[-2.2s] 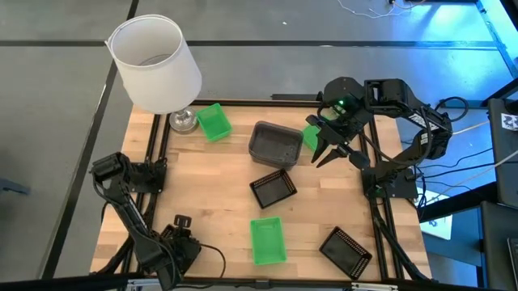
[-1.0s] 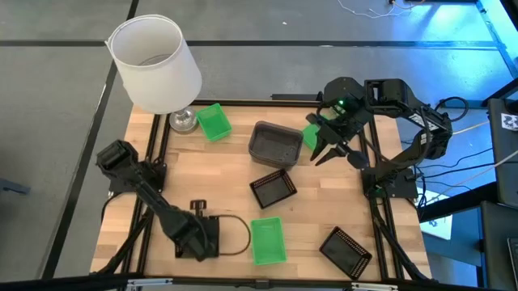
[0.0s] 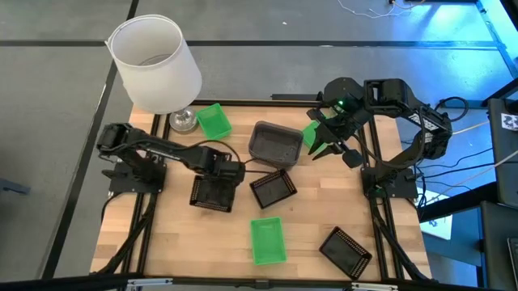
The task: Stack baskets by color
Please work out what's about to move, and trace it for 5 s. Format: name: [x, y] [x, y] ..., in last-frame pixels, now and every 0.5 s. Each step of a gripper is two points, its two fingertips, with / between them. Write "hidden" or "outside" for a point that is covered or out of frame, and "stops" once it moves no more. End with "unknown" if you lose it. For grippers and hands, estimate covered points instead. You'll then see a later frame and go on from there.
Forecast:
robot's left gripper: [225, 183]/[225, 183] [228, 188]/[228, 188] [230, 186]/[229, 189] [230, 183]/[229, 187] [233, 173]/[232, 177] [224, 169]/[224, 173] [219, 178]/[219, 182] [218, 180]/[217, 185] [216, 183]/[215, 187] [213, 178]/[212, 183] [211, 177]/[211, 181]
robot's right gripper: [313, 161]/[309, 156] [313, 161]/[309, 156] [313, 161]/[309, 156] [313, 161]/[309, 156] [304, 163]/[301, 159] [292, 181]/[289, 177] [288, 190]/[286, 189] [284, 200]/[281, 196] [282, 202]/[279, 198] [276, 204]/[273, 200] [274, 211]/[270, 207]

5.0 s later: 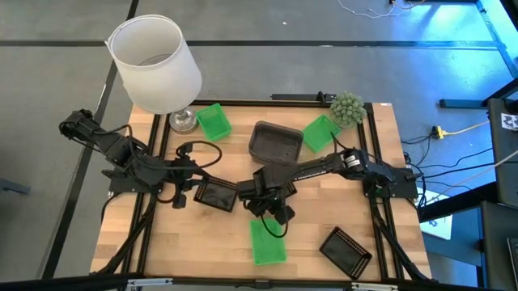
black mesh basket: [217, 193] [217, 193] [217, 193] [217, 193] [217, 193] [217, 193] [217, 193] [218, 192] [220, 190] [222, 189] [232, 187]
black mesh basket: [274, 188] [274, 186] [274, 185] [273, 184] [267, 182] [246, 179] [225, 179] [225, 181] [224, 181] [225, 182] [233, 184]
robot's left gripper: [211, 177]/[211, 181] [211, 177]/[211, 182] [211, 177]/[211, 182] [211, 177]/[211, 182] [211, 177]/[211, 182] [206, 181]/[205, 185] [199, 184]/[198, 189] stops
robot's right gripper: [274, 211]/[270, 207] [274, 210]/[270, 206] [269, 202]/[266, 197] [272, 202]/[270, 197] [266, 199]/[266, 199] [232, 196]/[232, 196] [210, 191]/[210, 191] [216, 197]/[216, 197] [219, 197]/[219, 197] [217, 195]/[217, 195] [228, 198]/[228, 198]

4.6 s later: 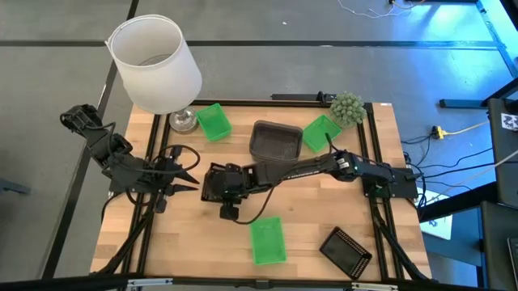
black mesh basket: [223, 188] [234, 187] stops
black mesh basket: [226, 183] [235, 184] stops
robot's left gripper: [199, 184]/[198, 189] [199, 184]/[198, 189] [199, 184]/[198, 189] [198, 185]/[197, 189] [195, 189]/[193, 194] [194, 191]/[192, 195] [195, 187]/[194, 191] [197, 180]/[196, 185] [198, 176]/[197, 180] stops
robot's right gripper: [219, 196]/[219, 196] [230, 199]/[230, 198] [230, 200]/[229, 195] [241, 205]/[239, 200] [278, 232]/[276, 226] [304, 236]/[301, 230] [323, 226]/[321, 220] [332, 236]/[329, 231] [331, 237]/[327, 233] [334, 242]/[329, 238] [327, 240]/[325, 237]

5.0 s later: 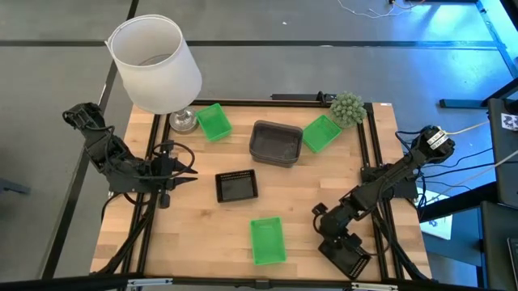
black mesh basket: [236, 186] [236, 186] [236, 186] [236, 186] [236, 186] [236, 186] [241, 187] [247, 188] stops
black mesh basket: [236, 186] [236, 186] [236, 186] [236, 186] [236, 186] [236, 186] [241, 187] [247, 187] stops
black mesh basket: [345, 254] [329, 254] [303, 231] [248, 175] [227, 184] [230, 189] [242, 191] [254, 194] [251, 185] [246, 176] [244, 180]
robot's right gripper: [327, 240]/[325, 237] [318, 235]/[318, 235] [300, 209]/[300, 209] [264, 160]/[264, 160] [243, 170]/[244, 170] [244, 176]/[245, 176] [254, 183]/[254, 183] [265, 182]/[265, 182] [264, 167]/[264, 167] [265, 168]/[265, 168] [262, 173]/[262, 172]

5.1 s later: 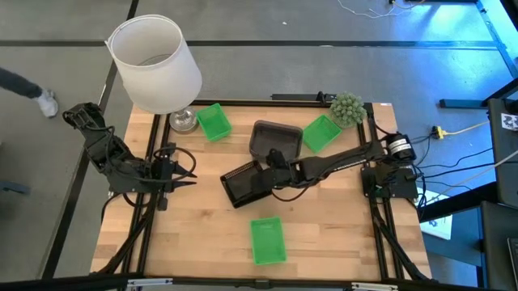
robot's right gripper: [261, 173]/[262, 173] [259, 181]/[261, 180] [257, 182]/[259, 181] [255, 177]/[257, 176] [255, 184]/[256, 181] [265, 204]/[265, 200] [273, 215]/[273, 215] [277, 223]/[274, 216] [270, 228]/[268, 221] [256, 203]/[256, 197] [256, 198]/[255, 192]

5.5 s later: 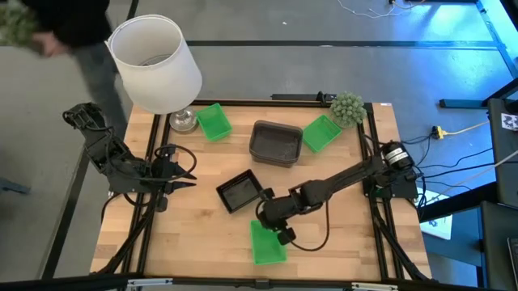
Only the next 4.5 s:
green plastic basket: [268, 240] [268, 240] [268, 240] [267, 241] [259, 228] [250, 210] [246, 192] [242, 172] [240, 160] [240, 162]
robot's left gripper: [197, 180]/[196, 184] [197, 180]/[196, 184] [197, 180]/[196, 184] [197, 180]/[196, 184] [197, 180]/[197, 185] [198, 188]/[197, 190] [206, 183]/[205, 191] [219, 169]/[220, 176] [225, 155]/[228, 162] [227, 148]/[230, 155]
robot's right gripper: [263, 226]/[260, 220] [266, 224]/[263, 218] [267, 224]/[265, 218] [264, 222]/[264, 221] [256, 208]/[256, 208] [247, 191]/[247, 190] [247, 176]/[247, 176] [250, 144]/[250, 144] [248, 142]/[248, 142] [247, 149]/[247, 149]

